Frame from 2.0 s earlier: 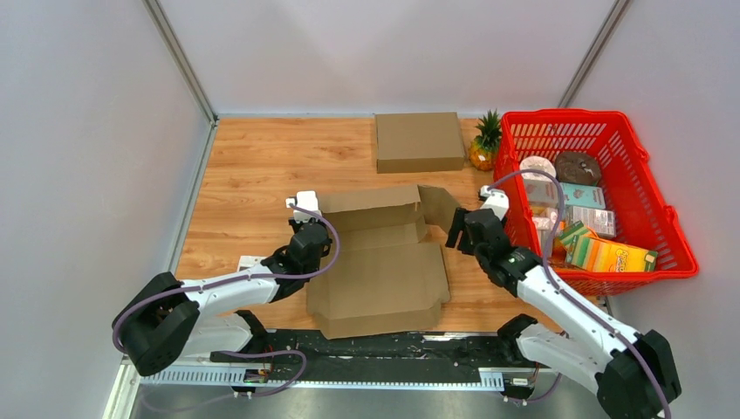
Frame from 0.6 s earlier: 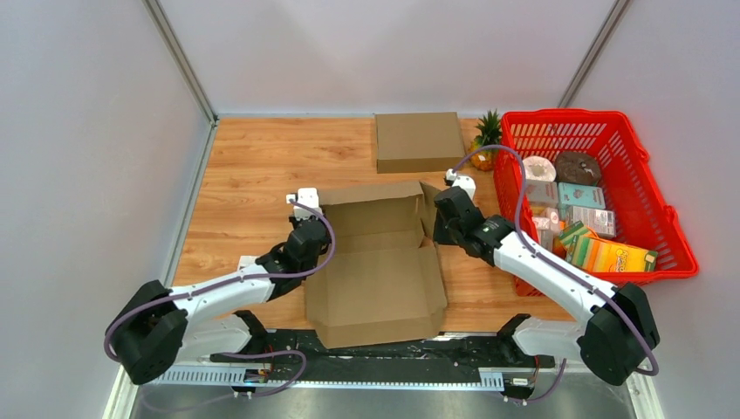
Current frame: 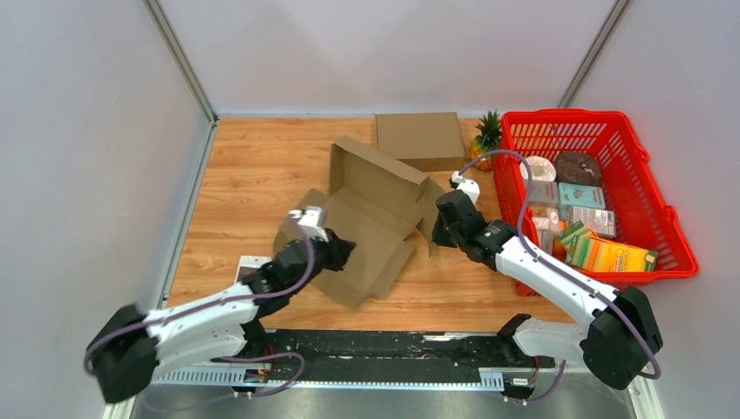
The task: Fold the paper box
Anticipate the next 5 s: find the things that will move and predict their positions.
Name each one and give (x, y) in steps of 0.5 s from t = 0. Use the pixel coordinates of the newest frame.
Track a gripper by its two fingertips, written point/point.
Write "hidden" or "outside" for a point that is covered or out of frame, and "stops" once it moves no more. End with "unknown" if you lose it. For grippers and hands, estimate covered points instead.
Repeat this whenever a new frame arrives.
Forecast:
brown cardboard folding box: (358, 220) (359, 220) (360, 219) (361, 219) (359, 219) (355, 219) (352, 222) (354, 234) (359, 242) (364, 250) (370, 259)
robot's left gripper: (353, 242)/(354, 242) (393, 253)/(393, 253) (396, 254)/(396, 254) (396, 254)/(396, 254) (396, 254)/(396, 254) (394, 254)/(394, 254) (395, 254)/(395, 254) (363, 237)/(370, 238) (287, 220)/(307, 218) (307, 213)/(310, 213) (306, 212)/(306, 212)
robot's right gripper: (434, 231)/(435, 231) (431, 230)/(432, 230) (395, 234)/(413, 235) (439, 227)/(469, 224) (414, 233)/(438, 222) (399, 210)/(423, 201) (405, 204)/(415, 204) (405, 196)/(407, 196) stops

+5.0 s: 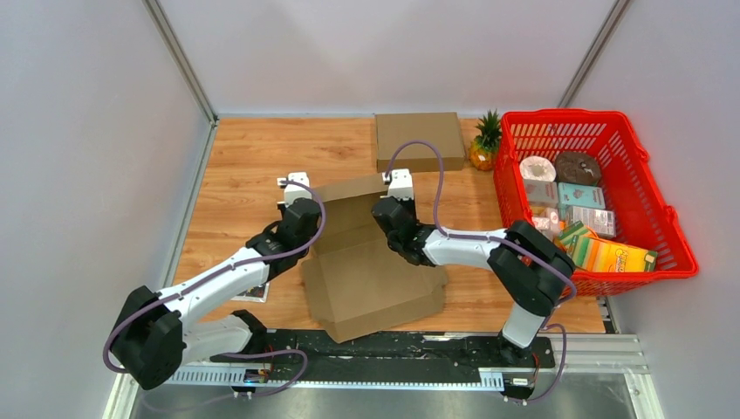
brown cardboard folding box: (370, 259) (371, 271) (370, 276) (366, 270) (361, 257) (362, 250) (345, 241) (341, 224) (344, 212) (345, 203) (340, 205)
robot's left gripper: (306, 213)/(306, 213) (311, 217)/(323, 217) (313, 249)/(327, 252) (370, 300)/(380, 326) (393, 315)/(393, 344) (389, 311)/(389, 311) (380, 221)/(380, 221) (336, 162)/(336, 162) (317, 161)/(321, 146) (276, 189)/(297, 180) (235, 271)/(259, 248)
robot's right gripper: (403, 200)/(405, 200) (414, 228)/(449, 223) (425, 321)/(451, 320) (426, 323)/(426, 323) (424, 314)/(424, 314) (453, 219)/(491, 222) (470, 241)/(510, 239) (409, 272)/(439, 255) (397, 225)/(417, 219) (398, 190)/(412, 185) (398, 193)/(399, 192)

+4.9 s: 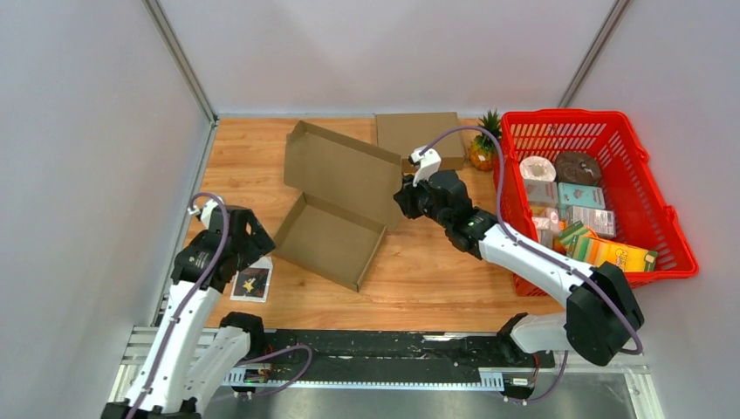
brown cardboard folding box: (339, 205) (345, 209) (358, 206) (363, 204) (363, 204) (360, 204) (356, 204) (350, 202) (347, 199) (348, 197) (355, 208)
small white packet with dark picture: (252, 279) (252, 279) (252, 279) (253, 278) (251, 279) (299, 257) (351, 231) (358, 228) (353, 229) (352, 227) (360, 233)
robot's left gripper: (239, 262)/(266, 243) (236, 294)/(251, 267) (245, 262)/(260, 248) (259, 267)/(273, 254) (265, 266)/(268, 262) (288, 235)/(288, 235) (348, 211)/(367, 209) (263, 180)/(287, 174) (276, 155)/(297, 156) (300, 162)/(300, 162) (310, 178)/(310, 178)
robot's right gripper: (396, 195)/(399, 194) (405, 186)/(406, 186) (419, 182)/(419, 182) (423, 182)/(423, 182) (423, 183)/(424, 183) (422, 185)/(422, 185) (415, 188)/(415, 188) (408, 182)/(408, 182) (405, 181)/(406, 180) (403, 180)/(403, 180) (409, 181)/(410, 181)

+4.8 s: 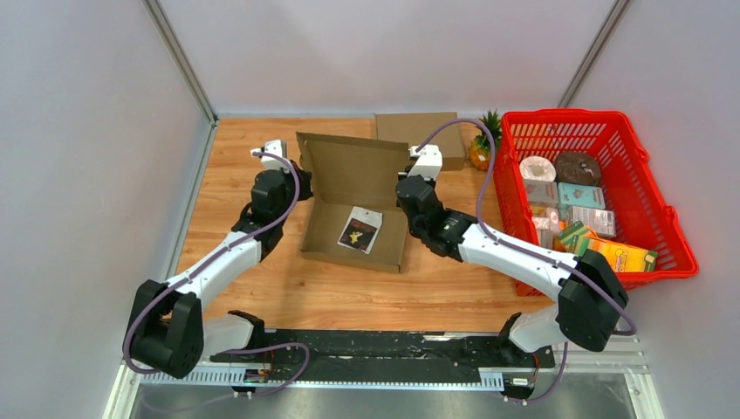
brown cardboard folding box: (354, 203) (356, 219) (353, 230) (349, 241) (342, 250) (342, 251) (340, 256) (341, 258) (343, 258) (347, 261) (357, 271)
small white packet with dark picture: (361, 230) (360, 237) (356, 242) (358, 242) (349, 253) (349, 253) hidden hidden hidden hidden hidden
robot's left gripper: (310, 173)/(310, 173) (308, 193)/(308, 193) (306, 207)/(306, 207) (300, 223)/(300, 223) (299, 227)/(299, 227) (278, 270)/(285, 263) (289, 243)/(292, 241) (314, 261)/(316, 260) (286, 234)/(301, 230) (290, 239)/(309, 232) (298, 241)/(315, 232)
robot's right gripper: (408, 180)/(408, 180) (410, 196)/(411, 196) (408, 209)/(409, 209) (394, 245)/(415, 243) (408, 277)/(438, 270) (334, 246)/(362, 239) (341, 277)/(367, 269) (376, 267)/(403, 261) (389, 265)/(404, 265) (394, 243)/(401, 244) (404, 240)/(407, 240)

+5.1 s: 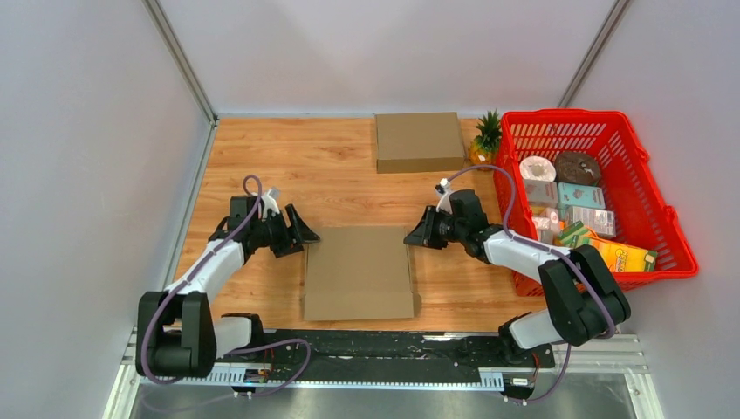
brown cardboard folding box: (360, 273) (369, 271) (375, 267) (381, 263) (382, 262) (382, 261) (381, 261) (379, 264) (374, 265) (376, 264) (377, 260)
robot's left gripper: (303, 247)/(318, 238) (302, 251)/(317, 242) (315, 259)/(326, 248) (326, 254)/(334, 246) (319, 245)/(330, 236) (320, 252)/(331, 241) (333, 249)/(340, 238) (329, 253)/(334, 239) (327, 261)/(332, 243) (325, 262)/(329, 242) (322, 260)/(325, 240)
robot's right gripper: (406, 239)/(409, 240) (413, 234)/(415, 235) (413, 230)/(415, 231) (418, 224)/(420, 225) (421, 222)/(422, 223) (421, 223)/(422, 223) (421, 222)/(422, 223) (422, 229)/(451, 234) (367, 303)/(381, 261) (363, 294)/(372, 258) (370, 282)/(375, 260)

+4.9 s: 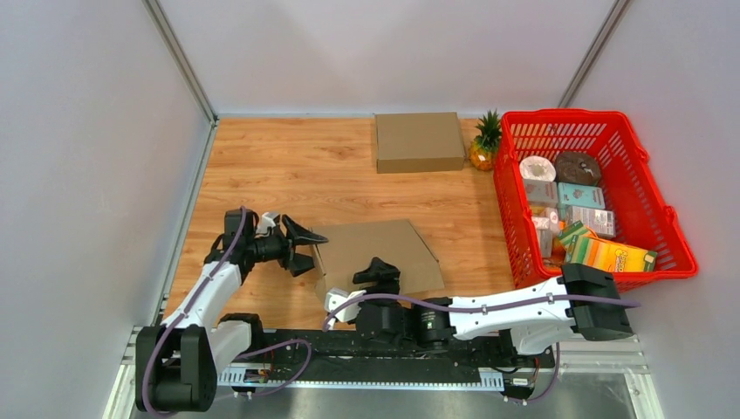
robot's left gripper: (323, 260)/(326, 240) (303, 256)/(304, 234) (292, 238)/(303, 238) (306, 239)/(316, 243) (316, 237)/(329, 242) (321, 227)/(330, 231) (328, 222)/(328, 222) (332, 222)/(332, 222) (328, 229)/(328, 229) stops
robot's right gripper: (370, 282)/(375, 260) (381, 277)/(387, 256) (374, 262)/(383, 237) (369, 265)/(380, 241) (375, 267)/(389, 240) (376, 260)/(394, 230) (377, 260)/(396, 230) (375, 258)/(396, 229) (376, 256)/(398, 227) (420, 240)/(453, 226) (441, 266)/(458, 259)

